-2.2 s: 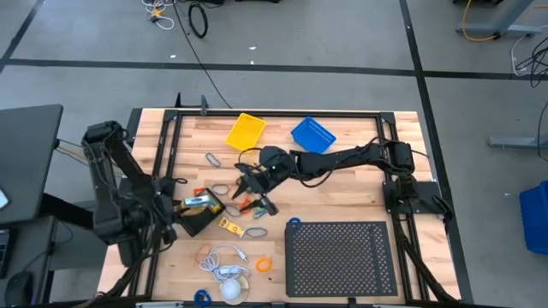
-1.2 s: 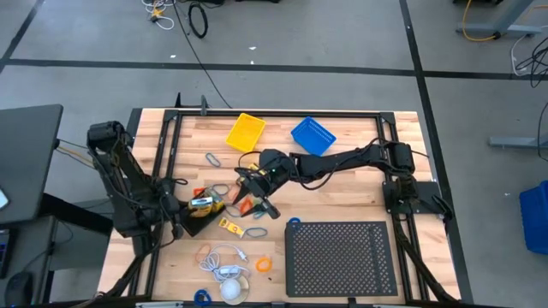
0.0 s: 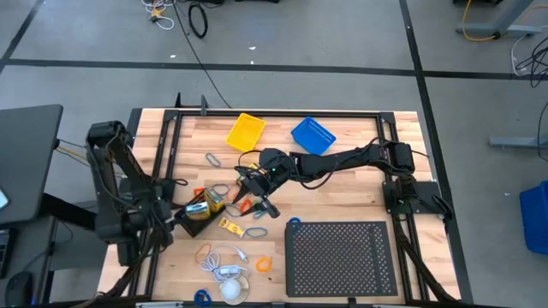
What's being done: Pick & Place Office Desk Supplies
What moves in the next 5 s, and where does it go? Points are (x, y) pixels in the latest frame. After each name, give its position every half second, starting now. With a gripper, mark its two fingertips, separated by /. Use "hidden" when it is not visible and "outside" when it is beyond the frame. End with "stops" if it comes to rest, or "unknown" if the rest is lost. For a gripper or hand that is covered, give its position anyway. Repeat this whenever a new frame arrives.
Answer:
robot's left gripper: (186, 206)/(189, 215) (191, 224)/(191, 225) (191, 223)/(191, 223) (191, 214)/(191, 214) (192, 219)/(192, 219) (195, 213)/(195, 213) (194, 207)/(194, 207) (199, 202)/(199, 202) (203, 186)/(207, 195) (202, 173)/(211, 191) (203, 173)/(211, 189)
robot's right gripper: (241, 216)/(233, 204) (241, 216)/(233, 204) (240, 214)/(232, 202) (239, 213)/(233, 204) (239, 213)/(233, 204) (239, 216)/(233, 206) (239, 217)/(233, 207) (244, 210)/(240, 201) (252, 193)/(249, 184) (256, 188)/(250, 178) (251, 185)/(247, 176)

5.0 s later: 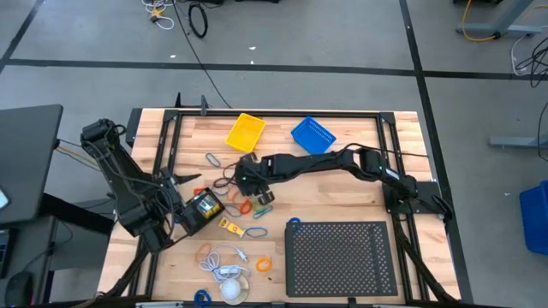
yellow battery pack: hidden hidden (250, 181) (247, 183) (246, 184) (244, 185) (241, 187) (240, 187) (239, 186) (239, 183) (239, 180)
robot's right gripper: (251, 184)/(247, 175) (267, 164)/(267, 163) (268, 172)/(268, 171) (259, 182)/(259, 182) (263, 176)/(263, 176) (260, 181)/(260, 181) (250, 185)/(250, 185) (253, 187)/(247, 182) (251, 197)/(245, 190) (250, 192)/(246, 186) (247, 185)/(247, 185)

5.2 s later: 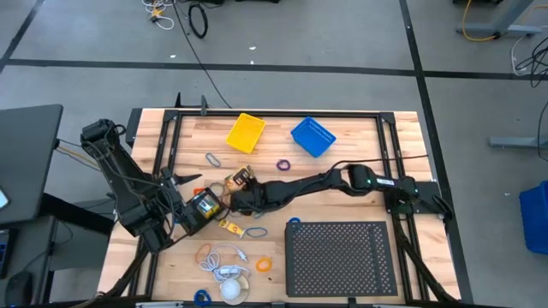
yellow battery pack: (240, 179) (242, 170) (241, 173) (240, 180) (241, 187) (242, 193) (242, 195) (242, 197) (242, 198) (241, 197) (240, 188)
robot's left gripper: (203, 174)/(211, 189) (202, 174)/(211, 188) (198, 172)/(206, 185) (199, 184)/(201, 197) (223, 192)/(221, 210) (227, 190)/(227, 203) (230, 182)/(228, 192) (239, 187)/(235, 197) (246, 198)/(241, 206) (246, 199)/(243, 203) (246, 183)/(244, 189)
robot's right gripper: (248, 183)/(248, 183) (250, 174)/(250, 174) (249, 173)/(249, 173) (248, 187)/(248, 187) (249, 194)/(249, 194) (253, 197)/(253, 197) (253, 200)/(253, 200) (253, 202)/(253, 202) (251, 202)/(251, 202) (250, 202)/(250, 202) (249, 213)/(244, 209)

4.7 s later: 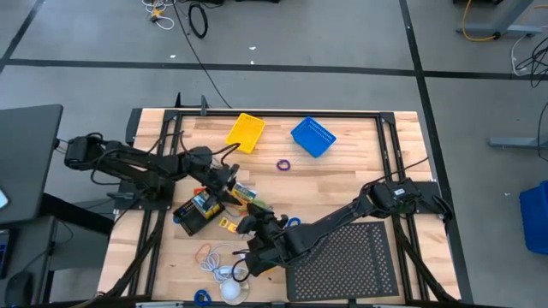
yellow battery pack: (241, 196) (239, 182) (239, 185) (240, 181) (223, 191) (205, 200) (195, 204) (184, 207) (182, 207) (185, 208) (189, 210)
robot's left gripper: (247, 196)/(244, 201) (244, 180)/(243, 187) (242, 183)/(241, 189) (243, 178)/(243, 184) (227, 191)/(226, 197) (200, 210)/(197, 216) (202, 202)/(200, 208) (193, 208)/(191, 215) (194, 204)/(193, 211) (196, 205)/(195, 212) (198, 209)/(197, 215)
robot's right gripper: (250, 204)/(247, 204) (248, 217)/(243, 208) (255, 187)/(253, 174) (255, 181)/(252, 169) (255, 184)/(251, 172) (256, 192)/(251, 180) (225, 209)/(221, 196) (209, 214)/(205, 201) (199, 210)/(196, 197) (198, 217)/(194, 204) (210, 219)/(207, 207)

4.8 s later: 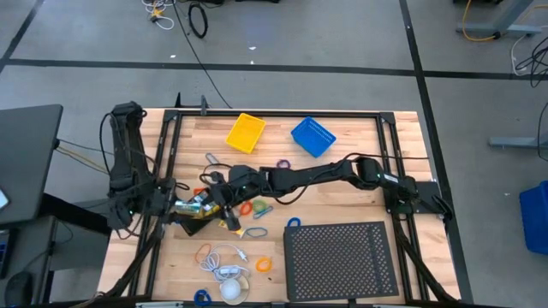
yellow battery pack: (204, 206) (202, 206) (201, 206) (200, 207) (200, 208) (200, 208) (200, 208) (200, 216) stops
yellow battery pack: (188, 210) (191, 212) (193, 213) (193, 215) (193, 216) (195, 214) (200, 204) stops
robot's left gripper: (196, 208)/(195, 215) (198, 211)/(197, 218) (196, 216)/(195, 223) (196, 216)/(195, 223) (192, 224)/(189, 231) (196, 216)/(196, 222) (198, 213)/(198, 219) (199, 205)/(202, 222) (198, 207)/(199, 218) (188, 215)/(188, 224) (189, 230)/(189, 230)
robot's right gripper: (203, 220)/(200, 208) (220, 220)/(215, 209) (226, 217)/(221, 205) (235, 224)/(230, 213) (239, 222)/(234, 211) (244, 224)/(238, 212) (245, 224)/(239, 213) (245, 224)/(239, 213) (244, 223)/(239, 211) (247, 220)/(243, 213) (250, 224)/(250, 224)

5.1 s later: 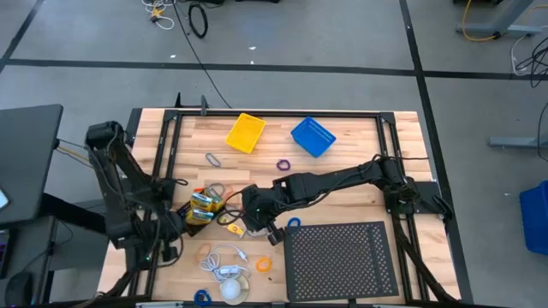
black plastic basket: (199, 212) (199, 212) (200, 212) (201, 211) (202, 210) (206, 207) (219, 199) (234, 190) (249, 181) (254, 173) (254, 170)
yellow battery pack: (200, 216) (200, 208) (202, 206) (204, 204) (206, 203) (211, 199) (223, 190) (238, 182) (253, 174) (257, 169) (257, 166)
yellow battery pack: (202, 203) (205, 202) (207, 201) (209, 200) (211, 199) (216, 196) (228, 188) (243, 180) (258, 173) (262, 168) (262, 165)
yellow battery pack: (212, 199) (213, 198) (214, 197) (215, 196) (217, 195) (221, 193) (233, 185) (248, 178) (263, 172) (268, 167) (267, 164)
robot's left gripper: (189, 230)/(189, 230) (185, 210)/(185, 210) (191, 211)/(191, 211) (195, 213)/(195, 213) (198, 217)/(198, 217) (208, 208)/(208, 208) (220, 199)/(220, 199) (231, 188)/(231, 188) (245, 177)/(245, 177) (248, 160)/(248, 160) (247, 156)/(247, 156)
robot's right gripper: (251, 224)/(251, 224) (251, 223)/(250, 223) (251, 223)/(251, 223) (251, 223)/(251, 223) (253, 222)/(253, 222) (254, 221)/(254, 221) (263, 222)/(263, 222) stops

